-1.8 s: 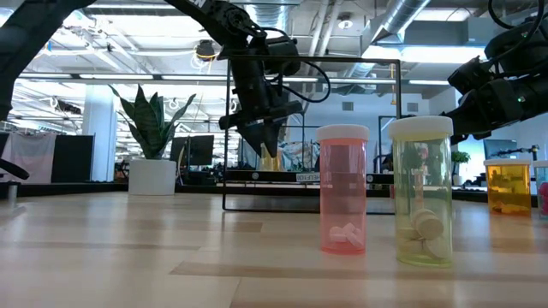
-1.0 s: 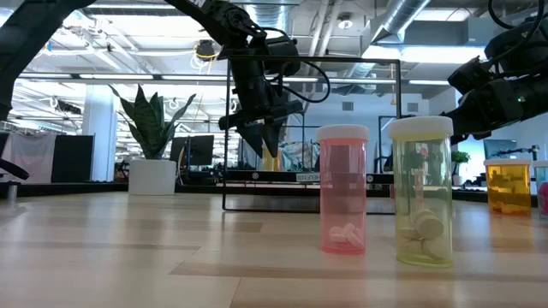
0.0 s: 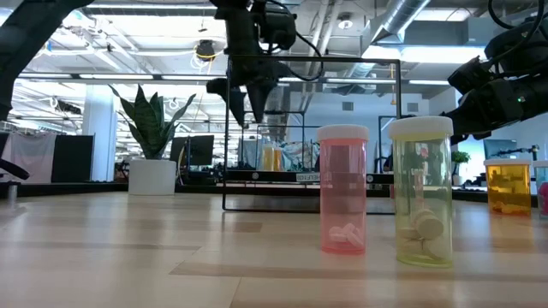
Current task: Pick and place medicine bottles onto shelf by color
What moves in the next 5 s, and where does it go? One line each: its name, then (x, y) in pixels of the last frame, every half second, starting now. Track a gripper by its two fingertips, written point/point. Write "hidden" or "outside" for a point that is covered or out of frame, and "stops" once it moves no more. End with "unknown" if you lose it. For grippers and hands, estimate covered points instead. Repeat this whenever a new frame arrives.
blue bottle with magenta pills: hidden hidden hidden hidden hidden hidden hidden hidden hidden (101, 154) (157, 146)
robot's left gripper: (242, 125)/(258, 123) (195, 66)/(204, 64) (100, 87)/(114, 84) outside/(14, 92) outside outside outside outside outside (83, 142)/(99, 142) (161, 138)/(172, 137)

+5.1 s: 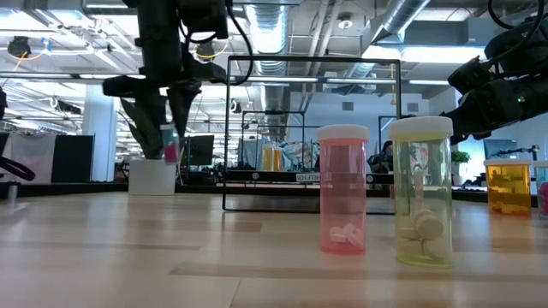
blue bottle with magenta pills: (170, 145) (195, 145) (215, 145) (235, 146) (252, 148) (260, 151) (265, 152) stops
robot's left gripper: (168, 138)/(179, 137) (196, 138)/(206, 135) (207, 127)/(216, 124) (229, 131)/(238, 129) (254, 140)/(262, 139) (263, 144)/(271, 142) (262, 146)/(271, 145) (262, 146)/(270, 145) (263, 145)/(271, 144) (262, 145)/(271, 144) (265, 145)/(278, 143)

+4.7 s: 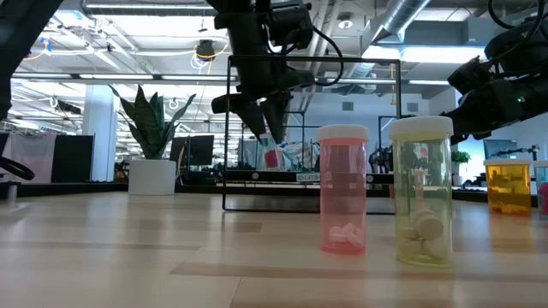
robot's left gripper: (267, 145)/(276, 143) (263, 145)/(276, 143) (261, 143)/(274, 142) (267, 142)/(280, 141) (266, 138)/(278, 137) (240, 133)/(253, 132) (246, 143)/(260, 142) (255, 140)/(269, 139) (241, 138)/(254, 136) (175, 90)/(182, 89) (95, 57)/(97, 57)

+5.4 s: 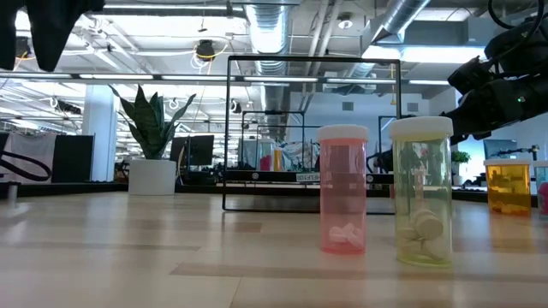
pink pill bottle: hidden hidden hidden hidden hidden hidden hidden hidden hidden (51, 154) (103, 124)
robot's left gripper: (13, 71)/(45, 71) outside outside outside outside outside outside outside outside (44, 147)/(47, 147) (109, 112)/(112, 113)

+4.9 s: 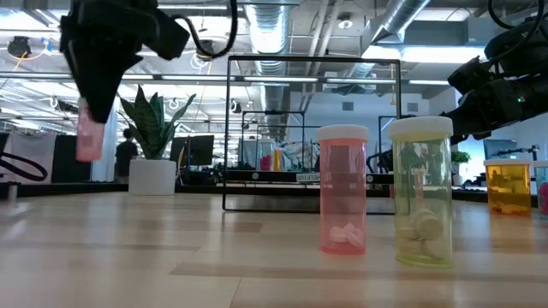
pink pill bottle: (91, 129) (152, 105) (201, 111) (222, 108) (232, 117) (235, 125) (241, 135) (248, 141) (256, 147) stops
robot's left gripper: (97, 122)/(99, 123) (155, 97)/(160, 97) (202, 105)/(207, 103) (220, 101)/(228, 98) (227, 117)/(236, 114) (232, 116)/(242, 112) (236, 129)/(246, 125) (243, 139)/(255, 135) (251, 143)/(263, 138) stops

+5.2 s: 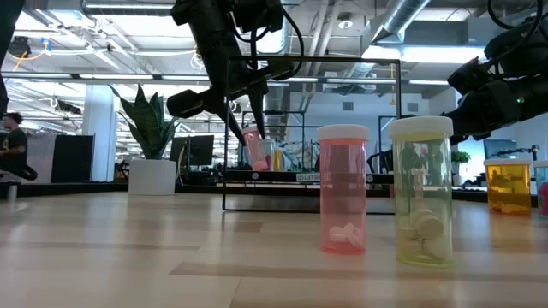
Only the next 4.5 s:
robot's left gripper: (248, 145)/(260, 140) (247, 145)/(261, 140) (244, 146)/(265, 138) (253, 143)/(274, 134) (230, 114)/(250, 105) (171, 55)/(188, 47) (119, 90)/(130, 86) outside/(21, 118) outside outside

